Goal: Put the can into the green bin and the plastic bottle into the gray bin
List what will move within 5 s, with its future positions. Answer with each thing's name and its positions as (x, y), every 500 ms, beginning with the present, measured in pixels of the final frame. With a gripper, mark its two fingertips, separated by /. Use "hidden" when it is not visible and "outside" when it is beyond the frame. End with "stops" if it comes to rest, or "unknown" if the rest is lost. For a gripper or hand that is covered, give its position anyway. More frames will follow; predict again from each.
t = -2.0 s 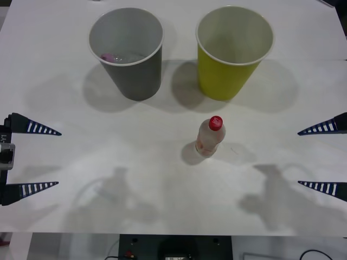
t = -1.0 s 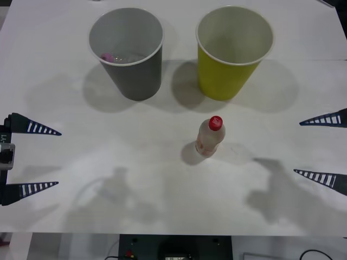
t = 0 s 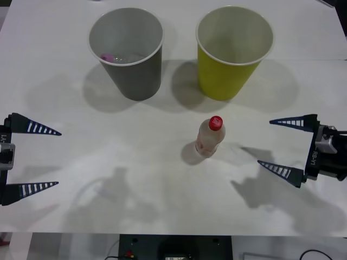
plastic bottle with red cap: (210, 137) (210, 137) (210, 137) (210, 137) (212, 136) (215, 135) (218, 133) (229, 130) (243, 120) (251, 110) (256, 104)
robot's right gripper: (259, 159)/(270, 124) (239, 155)/(253, 123) (223, 153)/(240, 124) (211, 151)/(228, 123) (197, 146)/(215, 120) (200, 140)/(210, 126) (205, 135)/(208, 130) (219, 133)/(223, 127) (232, 125)/(236, 120) (240, 118)/(243, 113) (243, 113)/(246, 108)

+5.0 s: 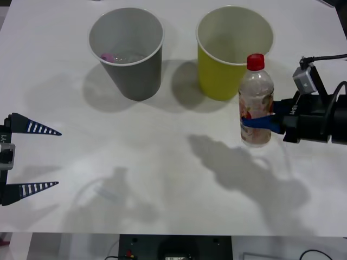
plastic bottle with red cap: (256, 104) (255, 80) (240, 47) (211, 26) (175, 13) (143, 3) (129, 8) (130, 36) (134, 35) stops
robot's right gripper: (243, 113)/(246, 108) (240, 95)/(245, 90) (235, 66)/(239, 60) (206, 30)/(211, 24) (168, 3)/outside outside (113, 0)/outside (103, 11)/outside (127, 16)/outside (165, 47)/(185, 10) (209, 89)/(224, 46)

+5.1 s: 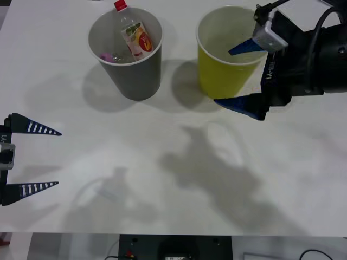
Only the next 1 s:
robot's right gripper: (215, 95)/(229, 51) (256, 132)/(264, 84) (293, 160)/(292, 112)

